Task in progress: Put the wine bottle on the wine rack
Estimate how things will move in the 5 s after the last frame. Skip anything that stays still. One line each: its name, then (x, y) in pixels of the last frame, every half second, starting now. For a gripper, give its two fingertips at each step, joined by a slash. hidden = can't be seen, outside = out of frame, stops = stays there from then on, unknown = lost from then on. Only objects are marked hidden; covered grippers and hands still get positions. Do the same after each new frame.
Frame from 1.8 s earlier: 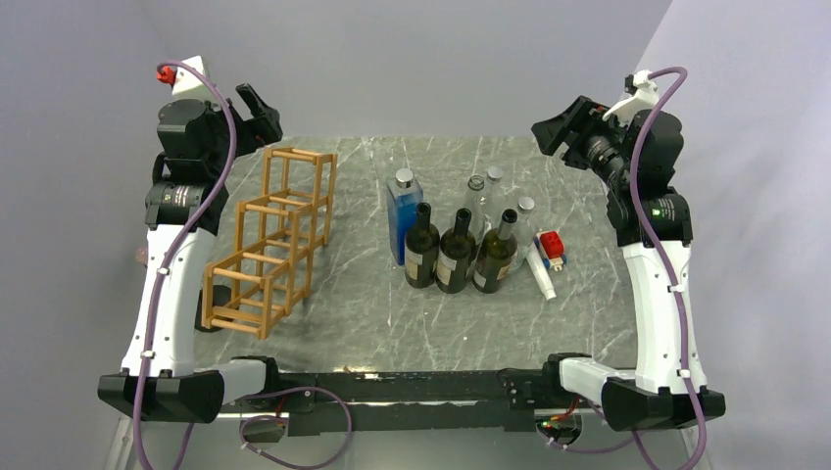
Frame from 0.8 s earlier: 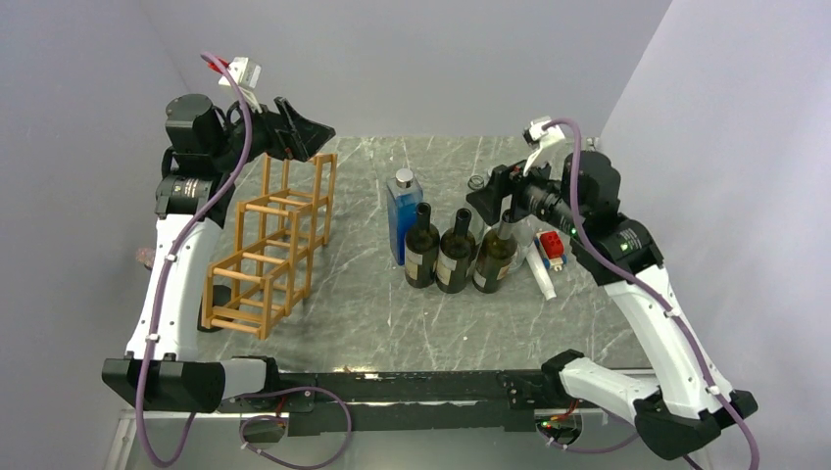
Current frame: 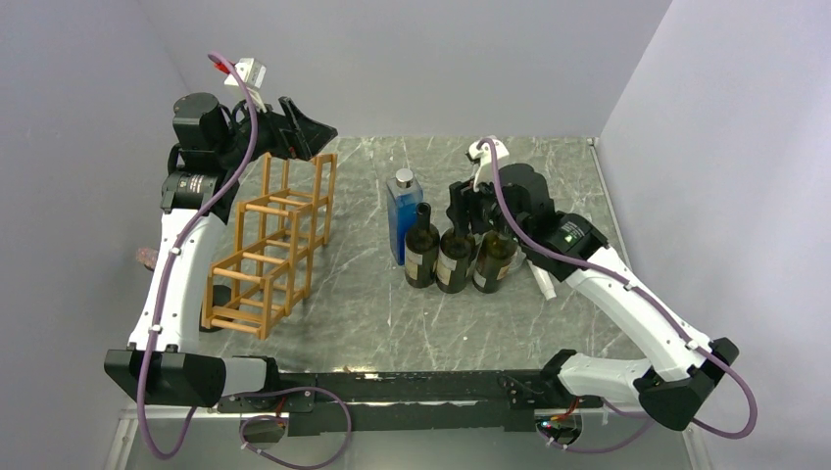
dark wine bottle with cream label: (454, 256) (454, 256) (456, 258) (447, 264) (423, 270) (404, 275) (397, 271) (397, 265) (401, 249) (395, 245) (390, 249)
robot's left gripper: (306, 125)/(335, 131) (306, 124)/(335, 130) (316, 130)/(343, 139) (343, 150)/(359, 175) (370, 199)/(373, 230) (397, 254)/(395, 289) (399, 264)/(399, 299) (397, 270)/(398, 306) (396, 268)/(397, 299) (375, 241)/(379, 283) (369, 232)/(368, 272)
robot's right gripper: (448, 212)/(473, 200) (450, 228)/(468, 220) (456, 230)/(468, 224) (452, 238)/(463, 229) (440, 226)/(449, 218) (431, 225)/(439, 221) (437, 218)/(444, 213) (436, 217)/(443, 213) (441, 215)/(448, 211) (483, 203)/(512, 178) (466, 226)/(492, 192)

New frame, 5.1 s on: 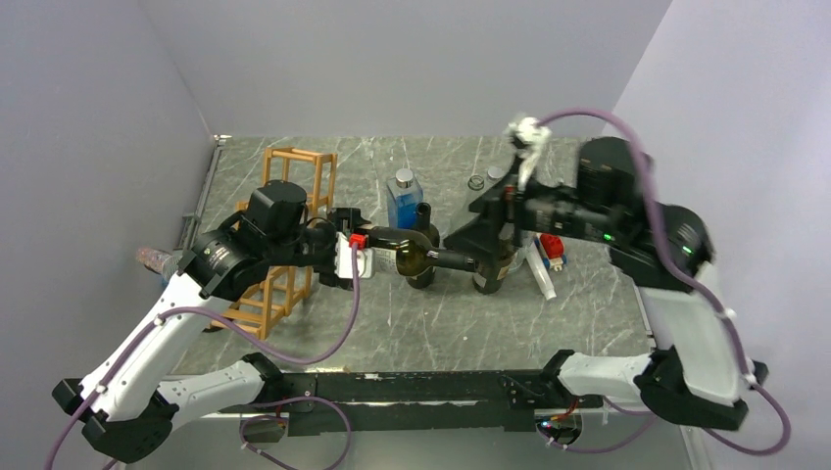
dark wine bottle with cream label: (390, 249) (387, 259) (380, 272) (374, 276) (359, 264) (343, 269) (347, 270) (346, 274) (350, 264) (351, 259) (341, 251)
robot's left gripper: (369, 227)/(367, 268) (370, 234)/(365, 274) (363, 249)/(357, 289) (358, 253)/(353, 292) (352, 229)/(353, 278) (327, 232)/(333, 281) (336, 246)/(334, 299) (321, 244)/(326, 300) (248, 163)/(300, 189) (251, 184)/(300, 181) (244, 191)/(293, 185)
robot's right gripper: (444, 240)/(468, 207) (422, 297)/(434, 265) (415, 314)/(426, 289) (418, 308)/(424, 297) (404, 299)/(411, 286) (389, 298)/(394, 285) (397, 303)/(402, 291) (396, 304)/(401, 293) (396, 297)/(403, 286) (394, 292)/(401, 282) (382, 284)/(389, 275)

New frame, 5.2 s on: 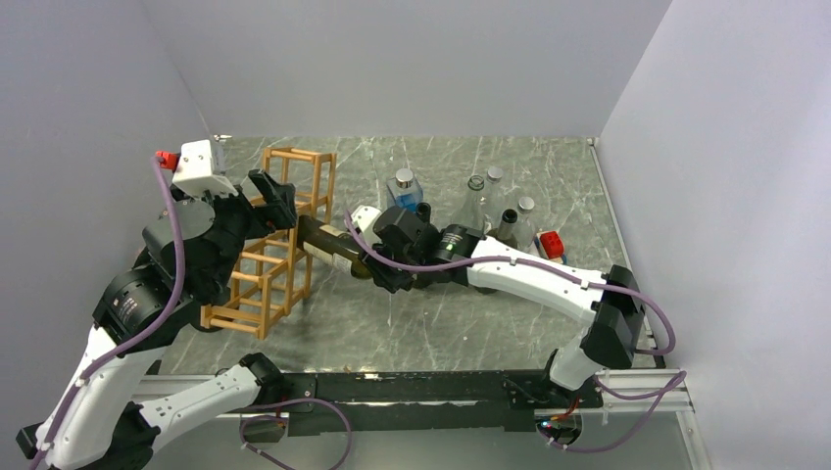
dark wine bottle with cream label: (338, 248) (328, 243) (313, 239) (298, 235) (294, 234) (288, 232) (277, 230) stops
robot's left gripper: (242, 192)/(292, 185) (240, 196)/(289, 189) (239, 196)/(289, 189) (241, 196)/(291, 190) (243, 196)/(293, 191) (243, 197)/(293, 192) (243, 197)/(294, 191) (241, 194)/(292, 189) (221, 193)/(272, 184) (226, 197)/(275, 193) (274, 206)/(319, 210)
robot's right gripper: (377, 280)/(385, 270) (372, 271)/(377, 261) (356, 267)/(361, 256) (342, 260)/(346, 249) (342, 258)/(345, 247) (336, 253)/(339, 242) (323, 250)/(326, 239) (319, 252)/(325, 234) (319, 253)/(332, 219) (346, 204)/(373, 171) (405, 211)/(439, 195)

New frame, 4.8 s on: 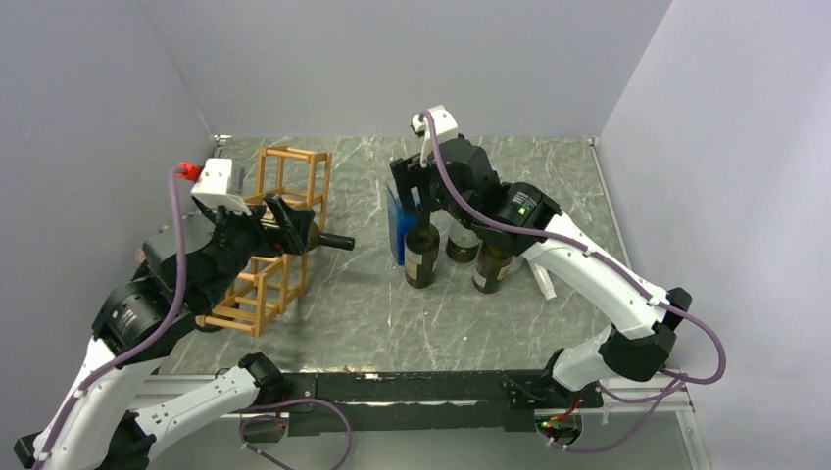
dark wine bottle with white and tan label: (421, 251) (421, 251) (421, 251) (423, 260) (427, 273) (433, 288) (426, 287) (421, 287) (426, 279) (419, 284) (420, 327)
robot's left gripper: (267, 207)/(312, 210) (283, 206)/(328, 210) (280, 210)/(323, 212) (311, 217)/(349, 224) (354, 231)/(383, 249) (398, 256)/(407, 288) (425, 276)/(425, 314) (427, 289)/(424, 323) (420, 280)/(420, 315) (404, 276)/(407, 313) (398, 318)/(397, 353)
robot's right gripper: (399, 189)/(436, 173) (416, 218)/(437, 209) (414, 221)/(427, 215) (418, 229)/(430, 223) (435, 237)/(446, 229) (458, 249)/(468, 240) (449, 240)/(458, 230) (448, 245)/(455, 236) (470, 262)/(491, 227) (496, 269)/(520, 228) (474, 290)/(500, 253)

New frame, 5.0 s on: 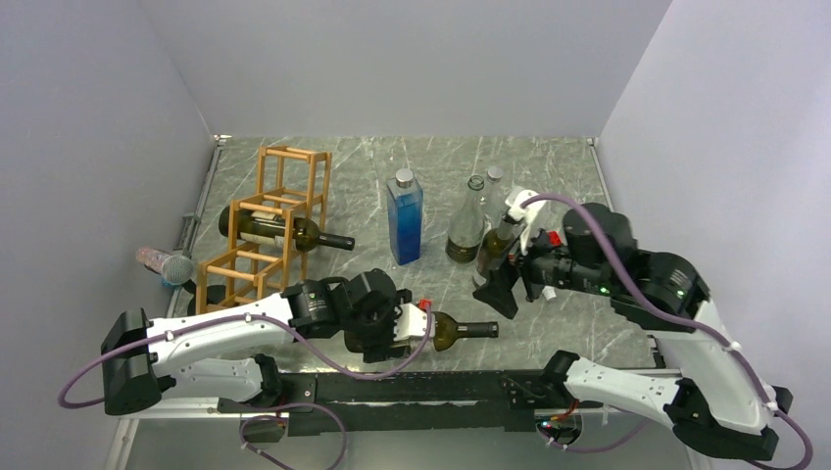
dark wine bottle with white and tan label: (421, 331) (421, 327) (416, 324) (411, 323) (412, 318) (415, 308) (403, 302) (376, 300) (350, 294) (329, 293) (311, 293)
robot's left gripper: (398, 320)/(397, 354) (400, 313)/(400, 349) (399, 311)/(399, 346) (391, 309)/(390, 345) (388, 307)/(387, 344) (391, 284)/(396, 329) (375, 278)/(382, 330) (321, 226)/(352, 267) (304, 215)/(341, 243) (317, 216)/(356, 244) (326, 215)/(364, 243)
robot's right gripper: (473, 292)/(498, 256) (462, 330)/(478, 293) (455, 341)/(468, 305) (453, 338)/(456, 329) (451, 339)/(454, 328) (457, 330)/(462, 319) (456, 332)/(462, 323) (413, 328)/(420, 320) (388, 321)/(395, 313) (368, 320)/(375, 311) (354, 322)/(361, 313)

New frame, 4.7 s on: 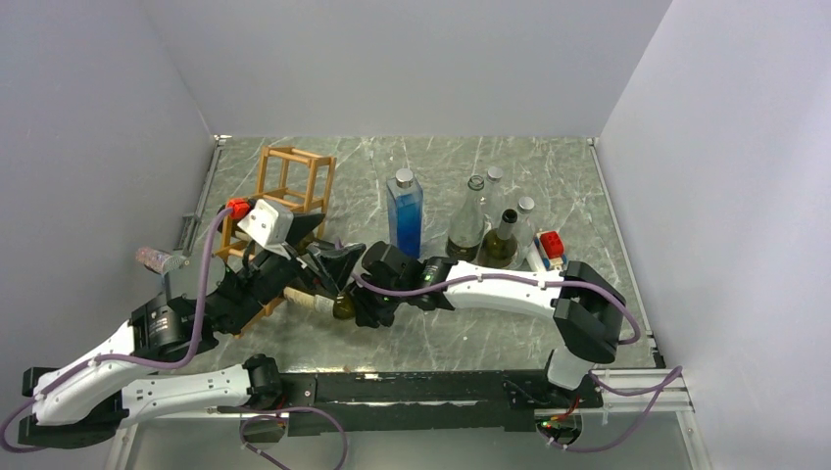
dark wine bottle with white and tan label: (318, 295) (305, 291) (289, 286) (272, 280) (264, 278) (254, 274) stops
robot's left gripper: (326, 216)/(365, 244) (323, 213)/(361, 240) (326, 211)/(365, 239) (322, 210)/(361, 237) (319, 210)/(359, 236) (320, 210)/(360, 236) (322, 211)/(362, 237) (311, 201)/(351, 227) (298, 190)/(338, 216) (306, 198)/(348, 218) (336, 231)/(375, 252)
robot's right gripper: (358, 323)/(364, 314) (344, 321)/(351, 312) (328, 316)/(335, 307) (315, 311)/(322, 301) (305, 306)/(312, 296) (295, 304)/(302, 295) (283, 306)/(298, 288) (275, 310)/(296, 285) (306, 303)/(331, 279) (395, 298)/(423, 283) (481, 247)/(519, 242)

